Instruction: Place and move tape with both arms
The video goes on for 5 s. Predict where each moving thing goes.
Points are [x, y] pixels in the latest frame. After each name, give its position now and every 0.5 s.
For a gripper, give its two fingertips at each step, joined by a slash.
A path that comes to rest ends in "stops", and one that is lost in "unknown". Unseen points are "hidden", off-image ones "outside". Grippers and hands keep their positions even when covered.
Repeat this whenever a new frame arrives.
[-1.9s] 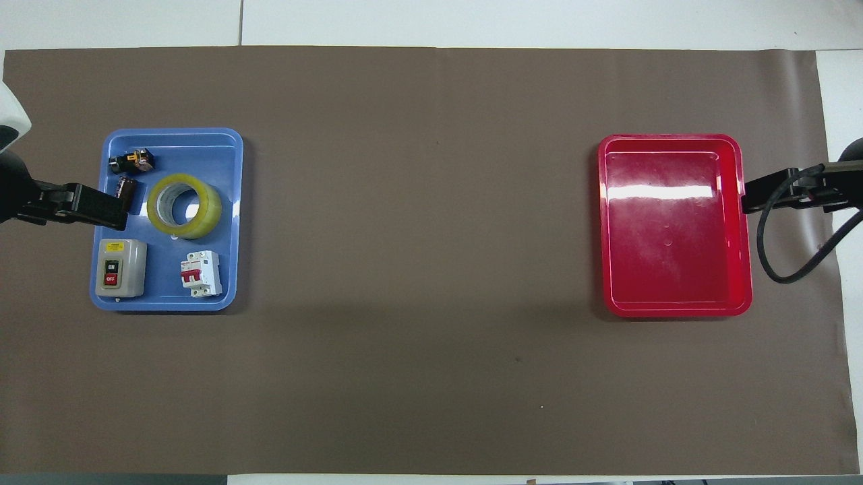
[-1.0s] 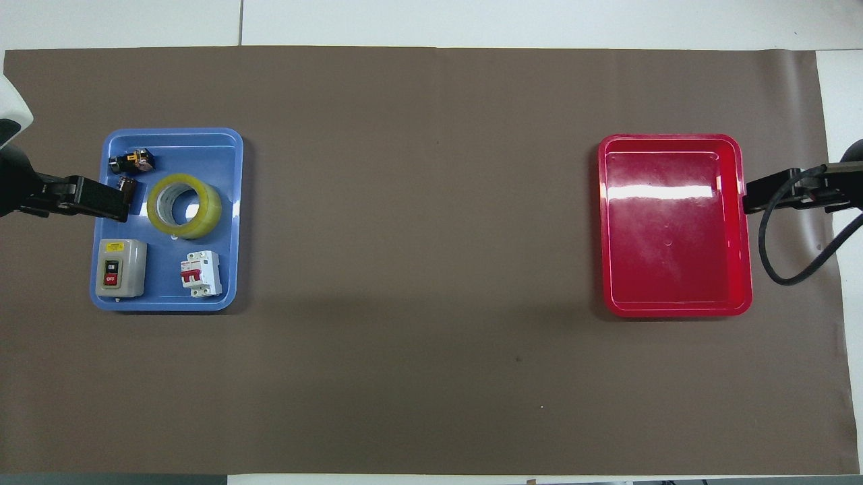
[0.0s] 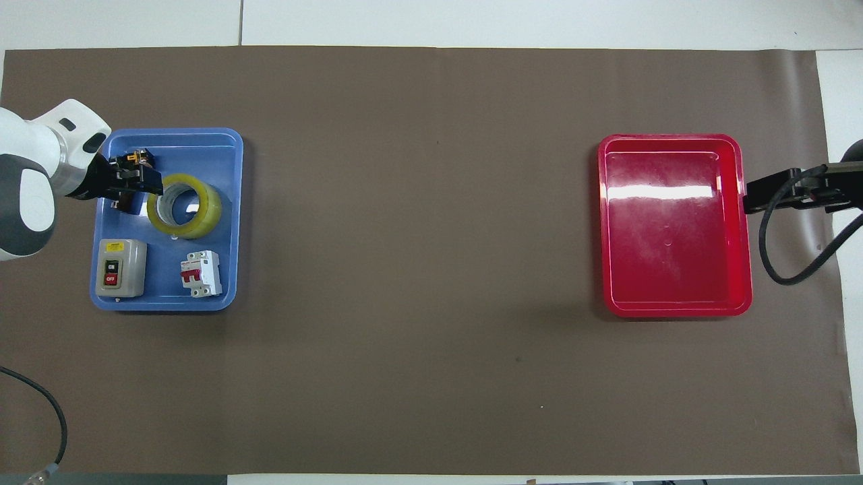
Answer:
yellow tape roll: [183, 206] [183, 206] [187, 197] [228, 182] [346, 181] [427, 214] stops
robot's left gripper: [156, 187]/[114, 192] [167, 199]/[135, 204] [164, 208]/[154, 210] [180, 176]/[168, 178] [353, 189]/[341, 192] [413, 224]/[403, 228] [413, 208]/[377, 223] [259, 168]/[201, 189] [142, 221]/[70, 231] [158, 237]/[87, 244] [159, 227]/[90, 235]
robot's right gripper: [828, 202]/[751, 204] [828, 202]/[751, 204] [828, 202]/[751, 204] [829, 202]/[751, 204] [829, 202]/[751, 204] [832, 203]/[755, 203] [831, 210]/[754, 210] [806, 204]/[731, 208] [606, 213]/[548, 230] [498, 228]/[449, 241] [479, 211]/[433, 220]

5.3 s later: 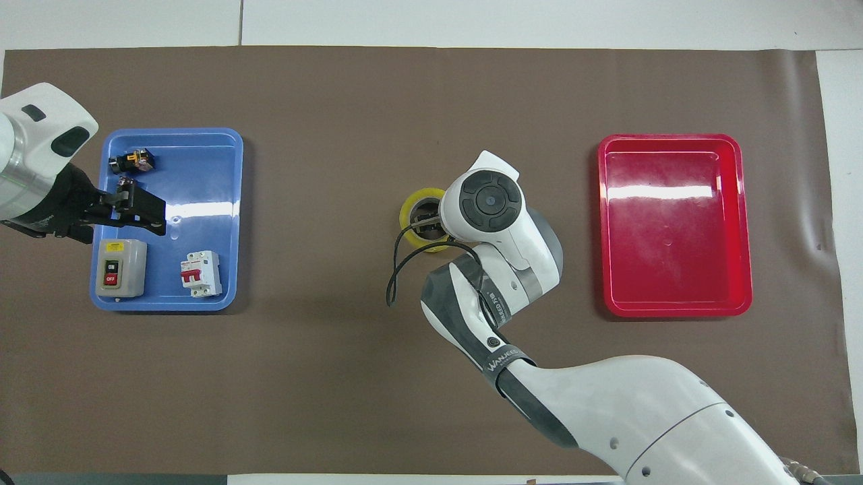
yellow tape roll: [430, 220] [431, 219] [486, 206] [622, 203] [681, 222] [679, 233] stops
robot's left gripper: [158, 226]/[89, 234] [143, 225]/[73, 235] [143, 226]/[71, 235] [141, 226]/[69, 235] stops
robot's right gripper: [476, 213]/[434, 222] [460, 217]/[449, 219] [509, 199]/[498, 201] [660, 194]/[648, 199] [711, 208]/[701, 213] [703, 219]/[693, 224] [700, 223]/[690, 228] [725, 199]/[687, 217] [804, 205]/[738, 214] outside/[813, 204] outside/[790, 201]

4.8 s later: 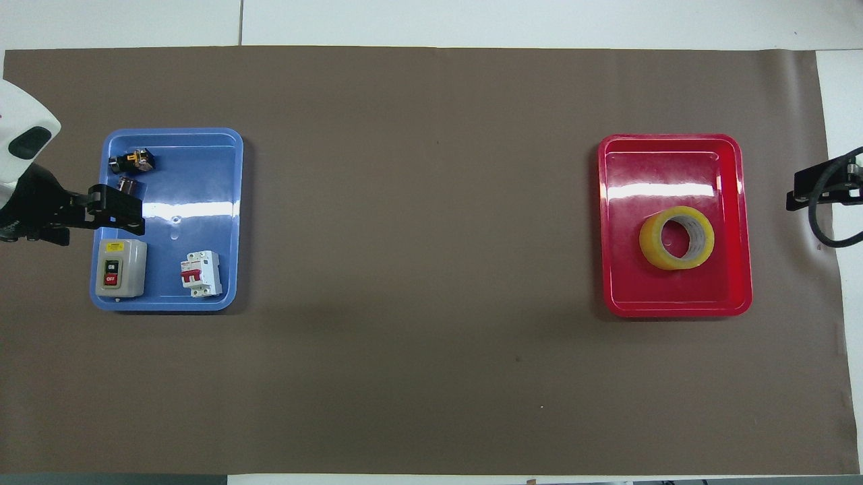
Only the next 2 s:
robot's right gripper: outside/[794, 201] [820, 210]/[740, 206] [846, 205]/[766, 207] stops

